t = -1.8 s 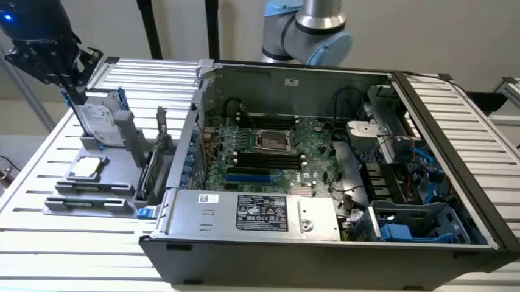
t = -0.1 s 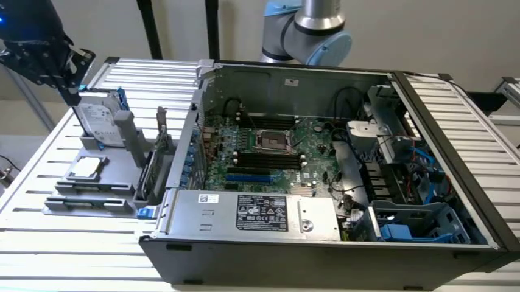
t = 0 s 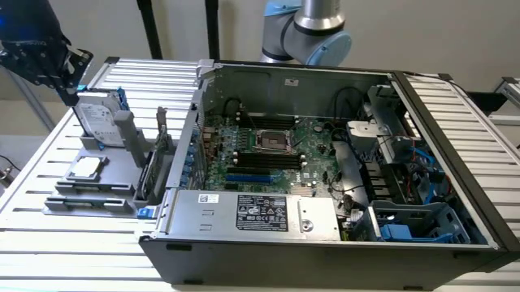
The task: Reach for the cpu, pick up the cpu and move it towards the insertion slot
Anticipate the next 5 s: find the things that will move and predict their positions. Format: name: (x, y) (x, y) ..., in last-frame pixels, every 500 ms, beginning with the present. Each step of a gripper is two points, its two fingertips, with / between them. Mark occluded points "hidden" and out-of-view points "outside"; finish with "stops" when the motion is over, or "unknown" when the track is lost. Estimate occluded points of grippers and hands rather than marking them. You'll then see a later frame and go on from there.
gripper: (74, 104)/(74, 104) (63, 104)/(62, 104) (53, 105)/(53, 105) (52, 105)/(51, 105) (56, 106)/(47, 105) (62, 105)/(41, 105) (67, 105)/(35, 104) (69, 109)/(36, 109) (71, 114)/(38, 114) (73, 119)/(41, 118) (74, 124)/(43, 123)

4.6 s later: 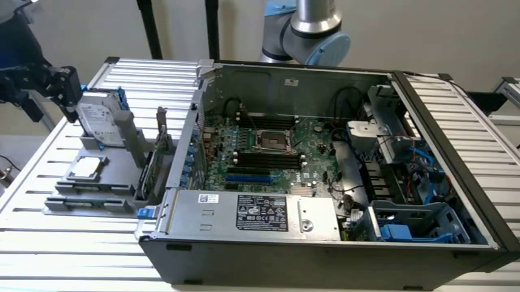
gripper: (73, 120)/(41, 119) (75, 125)/(43, 124) (76, 129)/(45, 128) (79, 133)/(48, 132) (81, 136)/(51, 136) (84, 140)/(53, 139) (86, 143)/(56, 143) (90, 146)/(56, 146) (92, 149)/(59, 149) (93, 152)/(61, 152) (95, 155)/(63, 155)

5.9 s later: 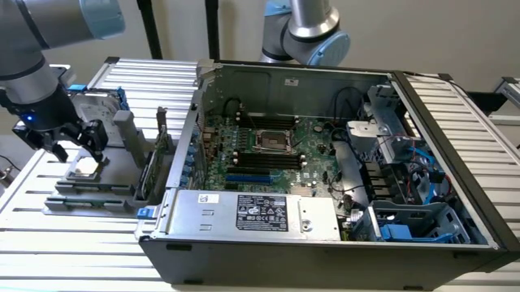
gripper: (98, 160)/(67, 160) (100, 163)/(69, 163) (101, 166)/(70, 165) (101, 166)/(71, 165) (101, 167)/(71, 166) (101, 167)/(71, 166) (101, 167)/(72, 165) (102, 167)/(72, 166) (100, 167)/(74, 166) stops

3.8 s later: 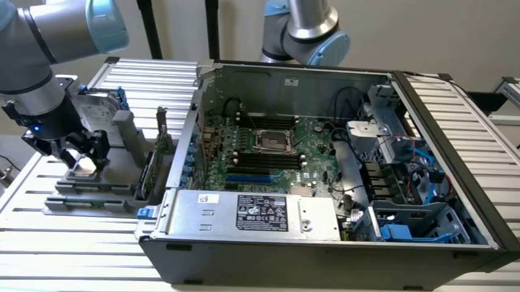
square silver CPU: (86, 167) (86, 167) (86, 167) (86, 167) (86, 167) (83, 163) (80, 158) (76, 150) (72, 143) (68, 134) (68, 125)
gripper: (101, 167)/(72, 166) (100, 167)/(74, 166) (98, 167)/(77, 166) (98, 167)/(77, 166) (98, 167)/(77, 166) (96, 165)/(75, 164) (93, 159)/(71, 158) (89, 152)/(66, 151) (85, 144)/(62, 143) (83, 136)/(58, 135) (81, 127)/(56, 126)

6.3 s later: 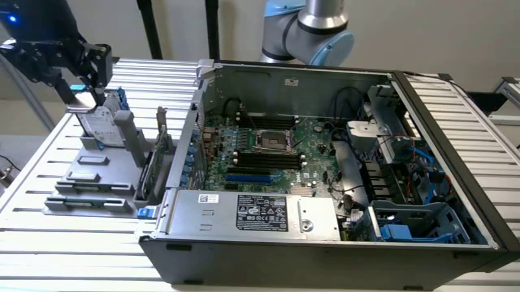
square silver CPU: (83, 102) (96, 99) (108, 97) (122, 95) (136, 94) (151, 94) (165, 93) (180, 92) (194, 92) (209, 93) (223, 93)
gripper: (99, 103)/(72, 102) (111, 99)/(84, 98) (124, 97)/(97, 96) (138, 95)/(110, 93) (152, 94)/(124, 93) (166, 93)/(138, 92) (180, 93)/(152, 92) (194, 93)/(166, 92) (208, 93)/(181, 92) (222, 94)/(195, 93) (237, 94)/(209, 93)

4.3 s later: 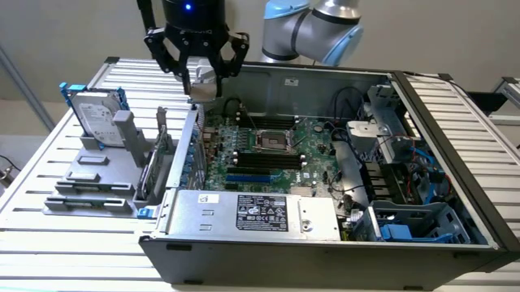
square silver CPU: (203, 93) (217, 93) (231, 93) (245, 93) (256, 91) (267, 89) (271, 85) (273, 84) (275, 84) stops
gripper: (217, 94)/(189, 92) (231, 94)/(203, 93) (245, 95)/(217, 93) (259, 94)/(232, 93) (272, 93)/(245, 92) (280, 90)/(254, 89) (283, 87)/(258, 86) (284, 86)/(260, 84) (286, 86)/(262, 85) stops

